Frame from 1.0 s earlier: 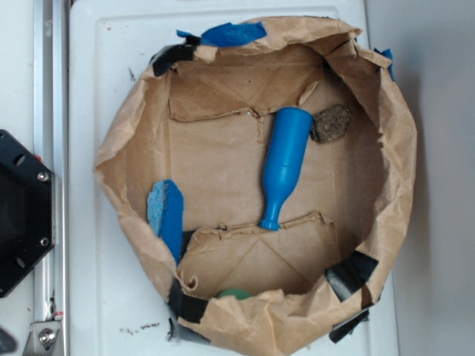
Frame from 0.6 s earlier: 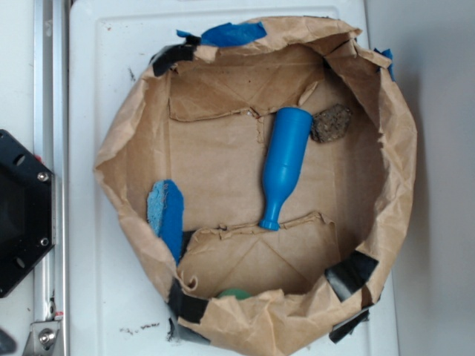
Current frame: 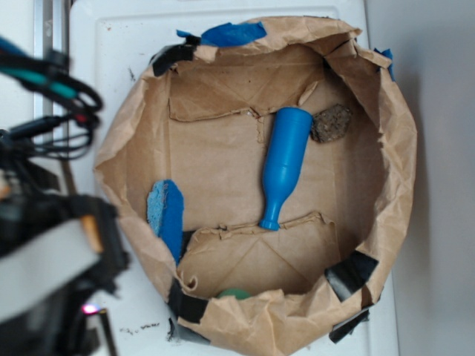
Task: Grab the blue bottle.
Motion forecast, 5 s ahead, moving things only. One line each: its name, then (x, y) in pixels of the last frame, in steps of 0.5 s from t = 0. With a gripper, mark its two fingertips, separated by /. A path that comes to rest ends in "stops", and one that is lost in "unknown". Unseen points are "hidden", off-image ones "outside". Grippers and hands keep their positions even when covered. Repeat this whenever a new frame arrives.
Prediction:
blue plastic bottle: (285, 164) (285, 164) (285, 164) (285, 164) hidden (285, 164) (285, 164) (284, 166) (298, 169) (306, 167) (301, 171)
black robot gripper: (65, 167)/(113, 350) (113, 182)/(156, 343) (152, 185)/(171, 326) (211, 148)/(236, 268) (286, 119)/(327, 222) (279, 115)/(338, 195) (261, 115)/(327, 174) (272, 130)/(348, 180) (275, 152)/(338, 185) (285, 158)/(328, 178) (284, 160)/(321, 182)

